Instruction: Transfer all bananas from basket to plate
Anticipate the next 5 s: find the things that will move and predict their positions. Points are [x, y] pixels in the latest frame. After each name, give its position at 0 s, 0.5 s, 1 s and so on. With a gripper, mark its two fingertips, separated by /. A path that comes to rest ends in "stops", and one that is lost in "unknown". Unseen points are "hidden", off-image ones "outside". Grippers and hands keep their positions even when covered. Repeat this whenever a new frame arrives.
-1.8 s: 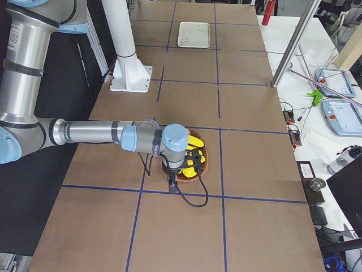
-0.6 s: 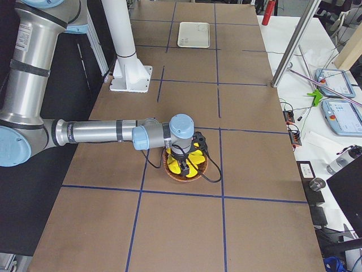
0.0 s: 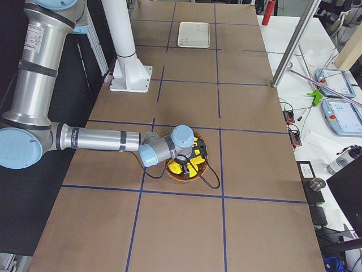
yellow banana: [188, 161] [187, 161] [188, 159] [190, 153] [192, 146] [199, 123] [200, 101] [202, 79] [199, 64] [196, 57] [195, 53]
robot's left gripper: outside outside outside outside outside outside outside/[205, 1] [203, 14]/[203, 15] [201, 25]/[205, 25] [200, 37]/[206, 37] [198, 41]/[205, 41]
robot's right gripper: [179, 157]/[184, 174] [181, 154]/[185, 170] [181, 158]/[184, 170] [182, 161]/[184, 168] [186, 150]/[188, 157] [194, 122]/[196, 128] [195, 94]/[196, 100] [193, 75]/[193, 81] [189, 63]/[189, 69] [185, 57]/[186, 62] [185, 53]/[185, 58]

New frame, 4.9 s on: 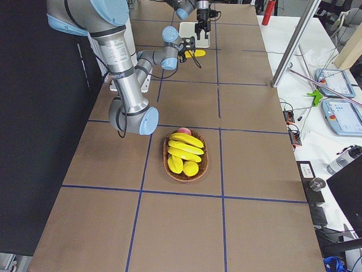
yellow banana: [195, 54] [195, 51] [194, 50] [194, 50] [194, 49] [196, 49] [197, 47] [197, 40] [198, 33] [199, 27] [198, 26]
robot's left gripper: [198, 41]/[205, 40] [194, 47]/[201, 46] [192, 51]/[199, 50] [193, 52]/[200, 51] [195, 54]/[197, 54] [195, 54]/[198, 54] [198, 51]/[201, 51] [202, 44]/[205, 44] [200, 36]/[202, 37] [202, 28]/[205, 29] [203, 24]/[205, 25]
robot's right gripper: [185, 54]/[185, 59] [185, 50]/[185, 55] [185, 49]/[184, 55] [184, 49]/[183, 55] [183, 47]/[183, 56] [183, 43]/[183, 57] [185, 51]/[184, 65] [191, 67]/[188, 80] [187, 83]/[186, 95] [186, 106]/[189, 118] [185, 113]/[189, 127]

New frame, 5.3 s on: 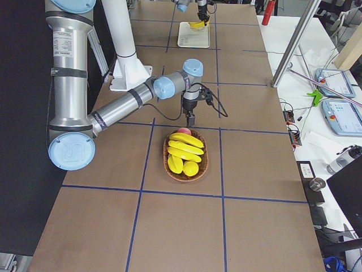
robot's left gripper: [203, 25]/[205, 26] [200, 23]/[205, 25] [204, 16]/[210, 17] [206, 14]/[211, 15] [206, 15]/[211, 15] stops
robot's right gripper: [185, 114]/[189, 127] [185, 114]/[188, 127] [181, 123]/[185, 137] [179, 131]/[180, 146] [179, 132]/[178, 145] [177, 131]/[177, 142] [177, 129]/[177, 138] [177, 130]/[177, 138] [178, 132]/[178, 139] [178, 136]/[178, 143] [178, 138]/[179, 143]

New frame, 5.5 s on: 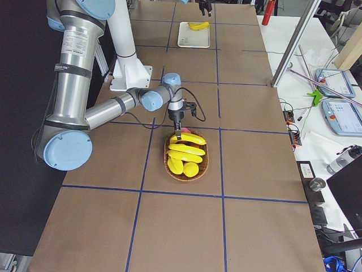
yellow banana: [188, 138] [186, 123] [191, 99] [198, 82] [203, 73] [201, 65] [199, 58] [197, 54] stops
robot's left gripper: [204, 16]/[209, 17] [204, 17]/[209, 18] [205, 21]/[209, 21] [208, 26]/[211, 26] [208, 32]/[212, 30] [204, 41]/[209, 38] [200, 47]/[205, 44] [195, 52]/[200, 50] [191, 56]/[196, 54] stops
robot's right gripper: [179, 134]/[179, 139] [177, 119]/[178, 124] [181, 95]/[182, 100] [190, 77]/[190, 83] [193, 67]/[194, 73] [190, 57]/[191, 62] [186, 51]/[187, 57] [186, 48]/[187, 53] [185, 47]/[186, 53] [185, 47]/[185, 52] [185, 43]/[185, 54]

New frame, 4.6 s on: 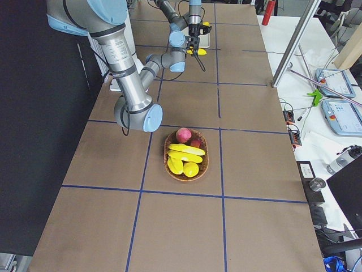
yellow banana: [196, 52] [196, 51] [199, 47] [203, 39] [204, 34] [202, 29] stops
robot's left gripper: [192, 57]/[194, 56] [193, 57]/[195, 56] [197, 53]/[199, 53] [205, 45]/[207, 44] [205, 35]/[207, 35] [203, 28]/[204, 29] [203, 27]/[205, 28] [202, 22]/[206, 26] [202, 21]/[206, 24] [198, 25]/[201, 28] [198, 26]/[200, 28]
robot's right gripper: [185, 46]/[185, 52] [184, 42]/[185, 55] [184, 44]/[185, 58] [188, 55]/[187, 68] [193, 73]/[192, 84] [190, 80]/[191, 90] [189, 81]/[190, 91] [188, 81]/[189, 91] [183, 91]/[185, 101] [176, 109]/[178, 121] [177, 118]/[179, 132]

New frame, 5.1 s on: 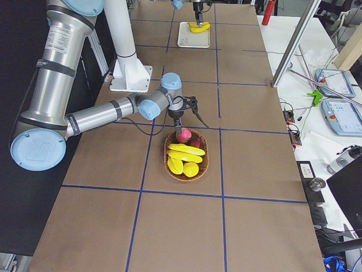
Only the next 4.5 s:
yellow banana: [187, 149] [187, 149] [187, 149] [187, 149] [188, 149] [188, 148] [188, 146] [187, 145] [190, 133] [195, 115]
robot's right gripper: [177, 120]/[179, 133] [179, 131]/[181, 144] [179, 139]/[180, 150] [179, 142]/[180, 153] [179, 142]/[180, 153] [180, 141]/[180, 149] [179, 142]/[180, 148] [179, 142]/[179, 149] [180, 136]/[180, 142] [187, 113]/[188, 119]

